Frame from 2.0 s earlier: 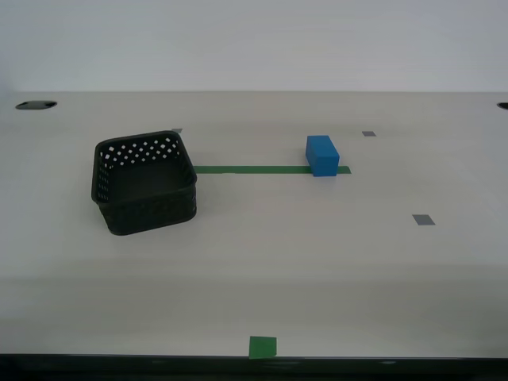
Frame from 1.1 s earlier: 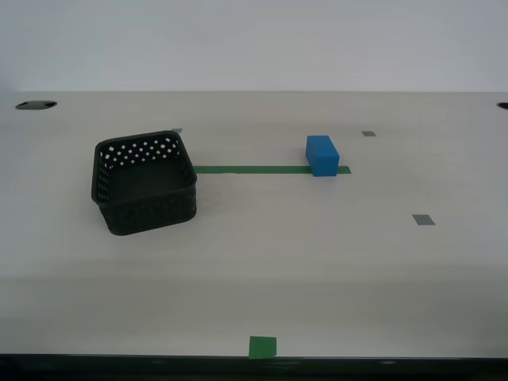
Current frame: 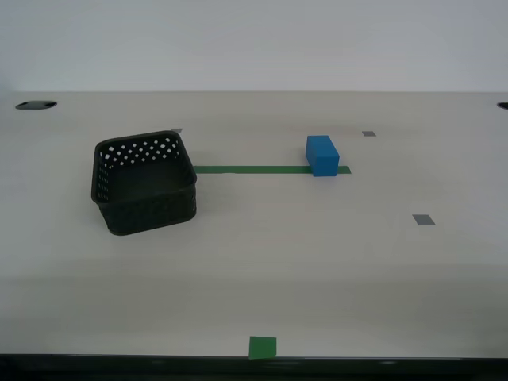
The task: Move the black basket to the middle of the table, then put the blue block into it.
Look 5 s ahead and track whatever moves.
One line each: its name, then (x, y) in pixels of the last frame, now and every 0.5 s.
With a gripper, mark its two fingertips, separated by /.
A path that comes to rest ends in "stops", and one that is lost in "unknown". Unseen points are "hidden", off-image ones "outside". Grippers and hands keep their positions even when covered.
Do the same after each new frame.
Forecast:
black perforated basket: (144, 183) (144, 183) (144, 183) (144, 183) (144, 183) (144, 183) (144, 183) (194, 155) (250, 167) (260, 156) (262, 167)
robot's left gripper: outside (35, 2)/(35, 2) (109, 107)/(109, 107) (139, 106)/(139, 106) (128, 125)/(142, 137) (134, 134)/(145, 145) (138, 157)/(146, 165) (164, 141)/(164, 141) (219, 148)/(219, 148) (229, 134)/(231, 134) (229, 66)/(238, 70)

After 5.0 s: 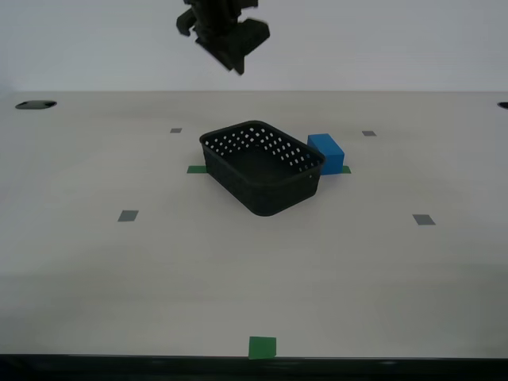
blue block: (325, 154) (325, 154) (325, 154) (325, 154) (325, 154) (325, 146) (325, 134) (272, 119) (254, 166) stops
robot's left gripper: (229, 66)/(238, 70) (157, 38)/(158, 38) (115, 40)/(116, 40) (111, 40)/(112, 40) (111, 47)/(112, 47) (116, 46)/(117, 46) stops
robot's right gripper: outside (439, 36)/(439, 36) (353, 82)/(360, 85) (318, 122)/(340, 127) (313, 136)/(341, 138) (308, 145)/(338, 147) (316, 157)/(333, 159) (253, 117)/(270, 122) (243, 112)/(280, 120) stops

